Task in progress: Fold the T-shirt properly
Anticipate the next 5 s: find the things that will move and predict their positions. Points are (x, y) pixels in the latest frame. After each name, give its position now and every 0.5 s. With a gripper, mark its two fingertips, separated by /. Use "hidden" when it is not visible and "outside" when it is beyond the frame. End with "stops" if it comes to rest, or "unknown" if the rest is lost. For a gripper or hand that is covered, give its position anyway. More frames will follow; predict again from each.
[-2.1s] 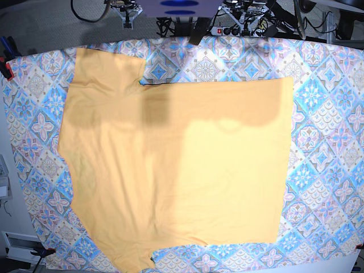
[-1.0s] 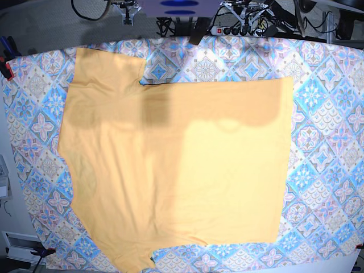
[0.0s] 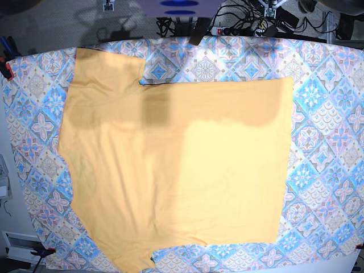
robot's left gripper: (266, 2)/(265, 2) (266, 8)/(266, 8) (273, 20)/(273, 20) (278, 47)/(278, 47) (263, 75)/(263, 75) (273, 74)/(264, 81) (270, 76)/(265, 86) (270, 86)/(266, 96) (266, 85)/(265, 86) stops
robot's right gripper: outside outside (83, 5)/(83, 5) (76, 20)/(75, 20) (74, 39)/(74, 39) (74, 47)/(74, 47) (74, 48)/(74, 48) (74, 48)/(74, 48) (79, 48)/(75, 49) (80, 53)/(72, 55) (86, 45)/(78, 48)

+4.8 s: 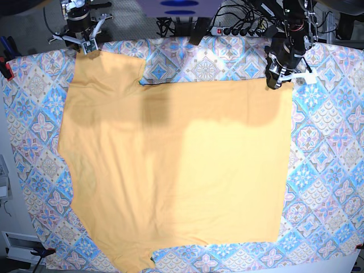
yellow T-shirt: (171, 159) (171, 159) (171, 159) (171, 159) (171, 159) (171, 159) (171, 159) (171, 156) (174, 147) (176, 138) (177, 132)
robot's left gripper: (266, 83)/(265, 83) (266, 83)/(265, 83) (266, 83)/(265, 83) (266, 83)/(265, 83) (266, 83)/(265, 83) (266, 83)/(265, 83) (266, 83)/(265, 83) (267, 76)/(266, 76) (271, 64)/(271, 65) (278, 53)/(277, 53) (278, 44)/(278, 44)
robot's right gripper: (85, 43)/(77, 46) (86, 51)/(77, 54) (84, 56)/(76, 59) (76, 63)/(65, 66) (81, 70)/(70, 70) (85, 64)/(74, 64) (96, 63)/(92, 64) (84, 55)/(84, 55) (84, 44)/(83, 44) (84, 31)/(84, 32) (84, 25)/(84, 25)

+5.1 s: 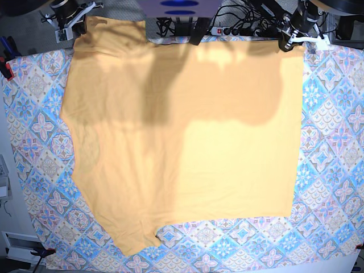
yellow T-shirt: (177, 130) (179, 134) (180, 152) (181, 158) stops
robot's left gripper: (278, 42)/(278, 43) (284, 61)/(283, 61) (289, 96)/(289, 96) (287, 122)/(287, 122) (284, 138)/(284, 139) (282, 129)/(278, 135) (283, 122)/(276, 129) (280, 99)/(274, 106) (282, 93)/(278, 101) (280, 106)/(277, 114) (276, 106)/(276, 107)
robot's right gripper: (85, 26)/(84, 26) (78, 50)/(78, 50) (75, 82)/(74, 82) (72, 114)/(71, 114) (82, 126)/(82, 126) (92, 127)/(88, 127) (88, 117)/(81, 118) (91, 87)/(84, 88) (91, 86)/(85, 87) (91, 86)/(85, 87) (95, 83)/(86, 85)

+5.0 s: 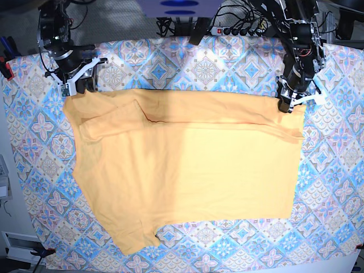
yellow T-shirt: (181, 160) (181, 160) (181, 160) (181, 160) (180, 160) (178, 159) (176, 157) (176, 149) (175, 133) (176, 119) (176, 116)
robot's left gripper: (276, 106)/(276, 107) (275, 105)/(275, 106) (275, 105)/(275, 106) (275, 105)/(275, 105) (275, 105)/(275, 105) (275, 104)/(275, 105) (275, 104)/(275, 104) (272, 90)/(272, 90) (273, 63)/(273, 64) (277, 47)/(277, 47) (277, 47)/(277, 48)
robot's right gripper: (95, 83)/(86, 85) (89, 78)/(80, 80) (80, 80)/(75, 77) (83, 88)/(78, 83) (86, 101)/(82, 96) (78, 89)/(78, 88) (76, 78)/(76, 78) (76, 73)/(76, 73) (69, 55)/(69, 55) (70, 48)/(69, 47) (70, 46)/(68, 45)

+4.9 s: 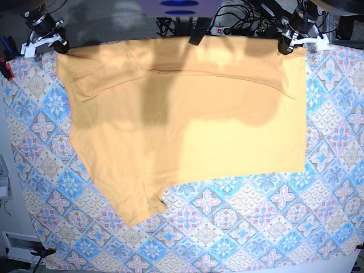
robot's left gripper: (277, 47)/(277, 47) (277, 46)/(275, 50) (277, 31)/(274, 36) (292, 53)/(288, 58) (293, 86)/(289, 90) (301, 123)/(295, 128) (315, 145)/(310, 150) (307, 148)/(302, 154) (308, 146)/(304, 152) (299, 150)/(295, 157) (291, 148)/(291, 149)
robot's right gripper: (70, 46)/(69, 45) (61, 47)/(59, 44) (62, 47)/(59, 44) (53, 56)/(50, 54) (60, 90)/(57, 89) (87, 123)/(82, 123) (102, 135)/(96, 136) (102, 134)/(97, 135) (102, 134)/(97, 134) stops

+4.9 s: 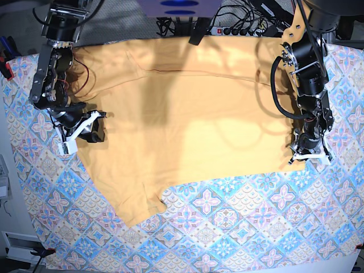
yellow T-shirt: (176, 116) (177, 114) (178, 112) (179, 112) (178, 112) (178, 111) (178, 111) (179, 111) (178, 107) (175, 95) (172, 90)
robot's left gripper: (293, 149)/(290, 152) (295, 138)/(294, 138) (300, 139)/(300, 139) (305, 140)/(305, 140) (302, 139)/(301, 140) (302, 136)/(302, 137) (303, 139)/(302, 139) (303, 139)/(302, 139) (303, 133)/(302, 134) (303, 118)/(302, 119) (302, 100)/(301, 101)
robot's right gripper: (103, 132)/(98, 133) (104, 135)/(99, 135) (98, 160)/(92, 160) (103, 167)/(91, 166) (105, 164)/(94, 163) (92, 161)/(81, 160) (97, 152)/(91, 153) (99, 151)/(99, 151) (85, 150)/(85, 150) (73, 129)/(73, 129) (67, 116)/(67, 116)

